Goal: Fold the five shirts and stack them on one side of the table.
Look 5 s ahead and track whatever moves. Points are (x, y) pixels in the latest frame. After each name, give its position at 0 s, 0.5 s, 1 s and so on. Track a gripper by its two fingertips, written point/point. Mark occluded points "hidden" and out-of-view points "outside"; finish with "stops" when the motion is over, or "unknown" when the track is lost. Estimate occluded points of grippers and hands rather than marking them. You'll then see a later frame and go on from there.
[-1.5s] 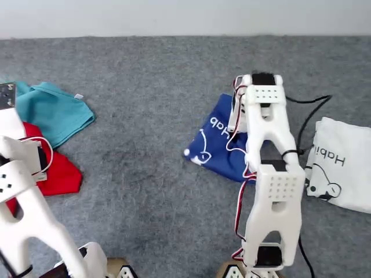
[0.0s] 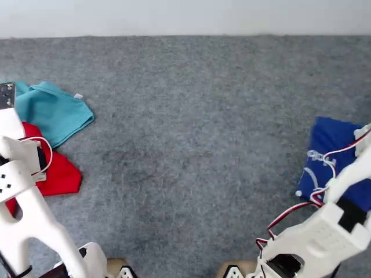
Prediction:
red shirt: (28, 171) (28, 171) (28, 171) (28, 171) (28, 171) (31, 172) (48, 177) (75, 184) (95, 190) (103, 191) (104, 191)
left gripper: (42, 163)/(36, 163) (43, 164)/(36, 164) (52, 172)/(41, 171) (65, 183)/(50, 180) (69, 183)/(58, 180) (79, 178)/(72, 174) (114, 153)/(108, 149) (161, 148)/(156, 144) (181, 160)/(172, 153) (150, 162)/(135, 154) (91, 154)/(74, 151)
right gripper: (361, 154)/(363, 158) (363, 156)/(370, 164) (350, 175)/(361, 180) (330, 200)/(343, 202) (324, 207)/(338, 209) (320, 213)/(333, 214) (320, 213)/(333, 214) (319, 213)/(332, 214) (312, 213)/(326, 213) (293, 207)/(306, 204) (257, 194)/(270, 186)

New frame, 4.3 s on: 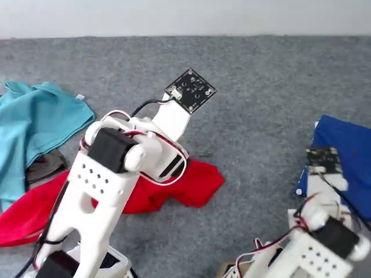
red shirt: (103, 192) (104, 191) (104, 191) (104, 191) (104, 191) (107, 190) (110, 189) (110, 189) (110, 189) (110, 189) (114, 177)
left gripper: (179, 169)/(166, 158) (106, 151)/(90, 147) (89, 174)/(71, 171) (88, 185)/(70, 184) (89, 184)/(71, 182) (85, 178)/(67, 176) (89, 163)/(66, 158) (110, 158)/(83, 147) (121, 163)/(97, 151) (114, 160)/(98, 151) (98, 142)/(93, 140)
right gripper: (307, 213)/(321, 213) (272, 198)/(284, 192) (234, 190)/(247, 181) (209, 188)/(223, 175) (200, 188)/(210, 178) (206, 182)/(211, 178) (217, 171)/(221, 167) (217, 170)/(221, 167) (217, 170)/(221, 167) (217, 171)/(221, 167) (227, 157)/(231, 154)

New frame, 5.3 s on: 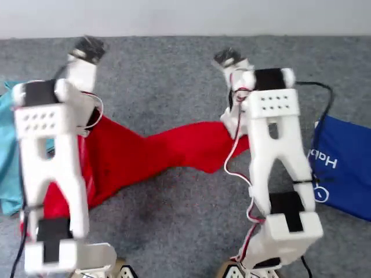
red shirt: (119, 162) (132, 136) (145, 110) (155, 127) (166, 143) (176, 153) (185, 136) (190, 136) (191, 160) (191, 166) (192, 168)
left gripper: (90, 125)/(85, 122) (45, 92)/(43, 91) (0, 58)/(0, 60) (25, 73)/(22, 74) (50, 88)/(45, 87) (74, 95)/(67, 93) (97, 73)/(91, 71) (111, 80)/(105, 78) (110, 131)/(105, 129) (109, 149)/(104, 147) (108, 169)/(103, 165)
right gripper: (241, 134)/(246, 131) (263, 75)/(270, 72) (285, 15)/(293, 12) (282, 37)/(289, 33) (279, 58)/(285, 55) (275, 72)/(281, 68) (270, 52)/(276, 49) (266, 62)/(271, 59) (261, 118)/(267, 115) (260, 168)/(265, 164) (258, 192)/(263, 188)

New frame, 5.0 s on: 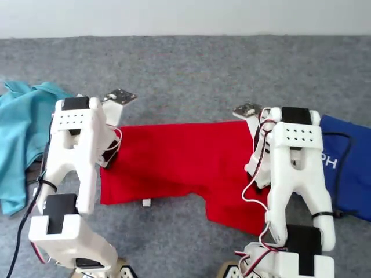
left gripper: (108, 169)/(103, 165) (100, 171)/(95, 168) (95, 178)/(88, 175) (107, 183)/(94, 177) (102, 174)/(85, 168) (107, 156)/(98, 155) (117, 153)/(110, 152) (107, 140)/(101, 139) (97, 125)/(90, 123) (145, 135)/(139, 132) (194, 158)/(188, 152)
right gripper: (258, 192)/(263, 188) (261, 193)/(266, 190) (265, 194)/(270, 191) (265, 194)/(270, 191) (263, 192)/(268, 189) (250, 184)/(258, 179) (245, 192)/(253, 186) (257, 201)/(264, 196) (259, 200)/(267, 195) (272, 196)/(280, 191) (301, 196)/(310, 193)

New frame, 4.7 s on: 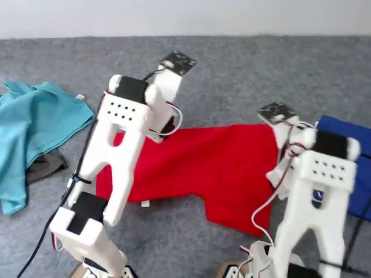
red shirt: (192, 170) (192, 170) (192, 170) (192, 170) (192, 167) (187, 163) stops
left gripper: (165, 139)/(159, 136) (213, 171)/(207, 163) (234, 222)/(230, 206) (233, 238)/(233, 219) (250, 215)/(249, 207) (245, 183)/(242, 178) (226, 160)/(222, 156) (222, 151)/(217, 147) (224, 152)/(219, 148) (217, 130)/(212, 126) (222, 142)/(217, 138)
right gripper: (278, 194)/(286, 189) (317, 198)/(326, 196) (324, 203)/(334, 202) stops

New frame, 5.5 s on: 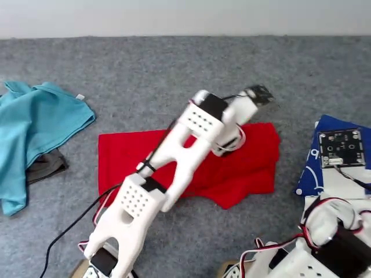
left gripper: (227, 155)/(223, 151) (207, 156)/(202, 152) (228, 163)/(224, 158) (242, 165)/(238, 160) (246, 167)/(243, 161) (247, 180)/(244, 174) (244, 194)/(242, 187) (239, 194)/(236, 188) (229, 175)/(225, 169) (218, 156)/(213, 151) (212, 145)/(206, 140)

